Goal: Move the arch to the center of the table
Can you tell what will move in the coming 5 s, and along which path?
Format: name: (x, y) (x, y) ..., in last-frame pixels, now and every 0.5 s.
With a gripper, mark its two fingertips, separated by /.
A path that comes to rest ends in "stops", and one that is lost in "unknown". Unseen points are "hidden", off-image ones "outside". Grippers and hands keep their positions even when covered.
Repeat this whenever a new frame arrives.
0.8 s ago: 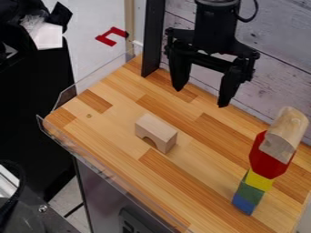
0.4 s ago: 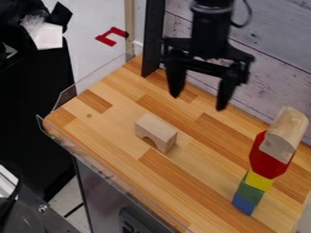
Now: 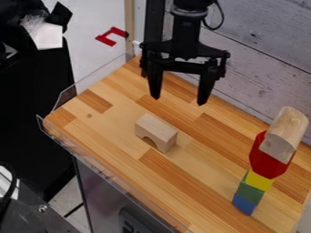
wooden arch block: (156, 133) (156, 133) (156, 133) (156, 133) (156, 133) (156, 133) (155, 131) (154, 130) (159, 117) (173, 95) (171, 112)
black robot gripper: (156, 98)/(201, 105) (149, 118)/(185, 110) (145, 131)/(172, 113) (144, 132)/(166, 111) (146, 132)/(167, 112) (149, 136)/(169, 116) (148, 138)/(167, 119) (148, 139)/(165, 123) (151, 129)/(171, 117) (159, 107)/(187, 106) (155, 118)/(180, 128)

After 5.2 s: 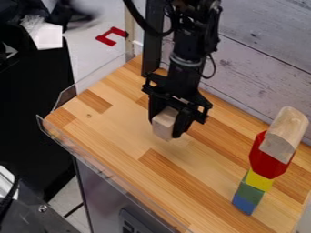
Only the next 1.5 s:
wooden arch block: (170, 120) (177, 125) (192, 133) (194, 142)
black robot gripper: (154, 123)/(176, 137) (161, 129)/(182, 143) (176, 136)/(198, 150) (179, 145)/(200, 161)

